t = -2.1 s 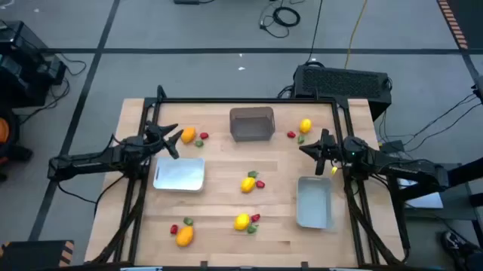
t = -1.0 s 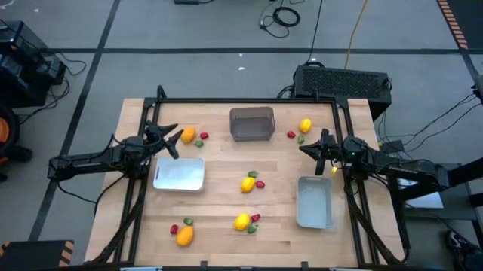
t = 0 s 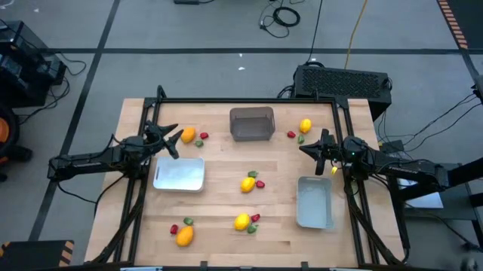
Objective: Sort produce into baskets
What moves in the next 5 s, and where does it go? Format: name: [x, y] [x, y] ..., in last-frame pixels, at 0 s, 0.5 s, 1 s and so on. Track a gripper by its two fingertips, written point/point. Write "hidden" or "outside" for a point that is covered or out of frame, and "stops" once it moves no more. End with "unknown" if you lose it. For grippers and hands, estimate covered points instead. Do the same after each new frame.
robot's left gripper: [179, 125]/[184, 130] [179, 125]/[184, 130] [179, 125]/[184, 130] [179, 125]/[184, 130] [179, 125]/[184, 130] [179, 125]/[184, 130] [179, 125]/[184, 130] [181, 127]/[185, 131] [187, 132]/[188, 138] [208, 140]/[208, 148] [239, 164]/[240, 173]
robot's right gripper: [299, 148]/[299, 148] [299, 148]/[299, 148] [299, 148]/[299, 148] [299, 148]/[299, 148] [299, 148]/[299, 148] [299, 148]/[299, 148] [299, 148]/[299, 148] [302, 139]/[302, 139] [305, 129]/[305, 129] [276, 155]/[275, 150] [277, 170]/[276, 164]

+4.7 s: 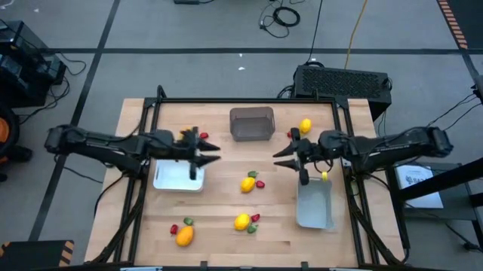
yellow lemon: [248, 184] [248, 184] [248, 184] [248, 184] [248, 184] hidden hidden hidden hidden hidden [245, 124]
robot's left gripper: [222, 150]/[222, 158] [244, 172]/[246, 181] [251, 178]/[253, 187] [249, 177]/[252, 190] [245, 173]/[254, 189] [244, 175]/[252, 190] [245, 177]/[250, 187] [240, 155]/[245, 165] [242, 123]/[247, 133] [245, 119]/[249, 128] [244, 116]/[249, 129]
robot's right gripper: [274, 163]/[273, 157] [278, 172]/[276, 166] [279, 171]/[277, 165] [279, 172]/[278, 166] [279, 171]/[278, 166] [279, 171]/[278, 166] [279, 171]/[278, 166] [279, 172]/[278, 166] [278, 161]/[278, 155] stops

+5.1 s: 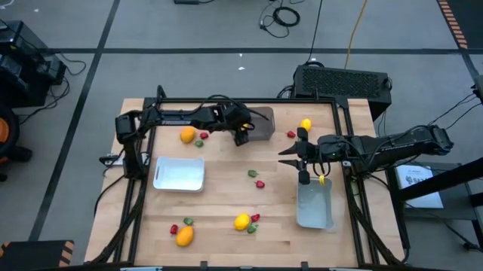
orange mango: [188, 135] [188, 135] [188, 135] [187, 135] [186, 135] [186, 134] [200, 124] [228, 115] [247, 117] [253, 123] [258, 130]
robot's left gripper: [242, 115]/[247, 129] [204, 107]/[211, 120] [184, 120]/[193, 130] [182, 128]/[191, 137] [182, 133]/[191, 142] [184, 133]/[190, 141] [191, 119]/[199, 126] [233, 116]/[239, 124] [251, 114]/[257, 123] [249, 115]/[256, 126] [247, 114]/[253, 126]

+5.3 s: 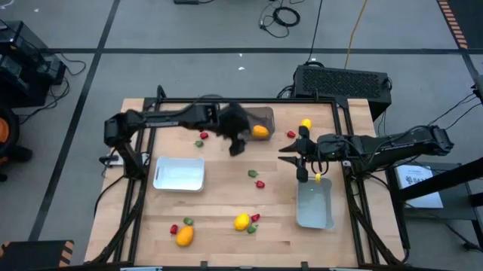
orange mango: [185, 236] [185, 236] [185, 236] hidden [184, 236] [184, 235] [186, 233] [190, 232] [200, 217] [217, 182] [235, 146]
robot's left gripper: [242, 131]/[246, 145] [222, 194]/[220, 211] [191, 217]/[195, 234] [183, 230]/[192, 244] [181, 230]/[191, 242] [180, 228]/[191, 239] [180, 230]/[190, 241] [180, 231]/[188, 241] [205, 221]/[208, 233] [243, 147]/[245, 159] [245, 118]/[250, 128]
robot's right gripper: [278, 157]/[278, 152] [278, 157]/[279, 152] [276, 154]/[276, 148] [275, 148]/[275, 142] [275, 149]/[275, 142] [275, 149]/[275, 142] [275, 149]/[275, 143] [275, 150]/[275, 143] [275, 152]/[275, 146] [278, 157]/[278, 151] [281, 161]/[282, 156]

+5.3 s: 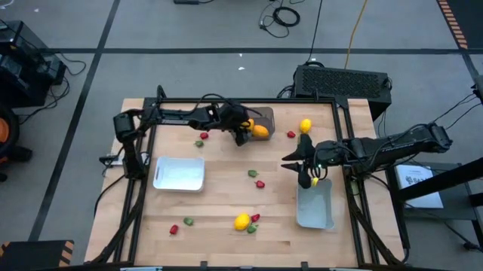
robot's left gripper: [246, 121]/[250, 130] [247, 121]/[252, 135] [251, 120]/[256, 134] [278, 124]/[284, 138] [299, 116]/[309, 126] [294, 117]/[301, 130] [247, 92]/[253, 107] [205, 82]/[215, 97] [196, 96]/[207, 109] [199, 100]/[210, 113] [199, 100]/[210, 113]
robot's right gripper: [281, 165]/[282, 160] [279, 164]/[280, 159] [279, 164]/[280, 158] [291, 151]/[292, 146] [304, 140]/[306, 135] [313, 128]/[317, 124] [315, 114]/[319, 112] [302, 106]/[309, 104] [298, 117]/[309, 115] [299, 122]/[311, 121] [298, 128]/[311, 127]

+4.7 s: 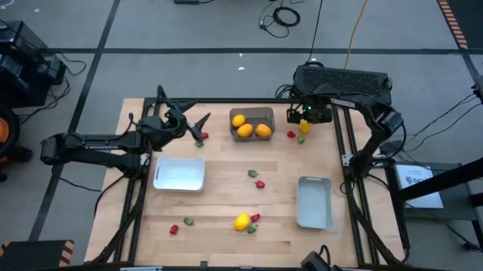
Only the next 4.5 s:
yellow lemon: [305, 126] [305, 126] [303, 124] hidden [260, 111] [260, 111] [263, 108] [257, 120] stops
robot's left gripper: [199, 100]/[210, 113] [199, 100]/[210, 113] [200, 101]/[210, 114] [200, 101]/[210, 114] [201, 102]/[211, 115] [201, 102]/[211, 115] [201, 102]/[211, 115] [201, 102]/[211, 115] [199, 103]/[209, 117] [192, 106]/[201, 120]
robot's right gripper: [299, 124]/[311, 124] [299, 129]/[310, 128] [297, 127]/[306, 126] [267, 113]/[275, 111] [254, 116]/[261, 110] [255, 116]/[262, 110] [258, 114]/[264, 108] [256, 114]/[266, 106] [243, 142]/[249, 130] [245, 195]/[241, 178]

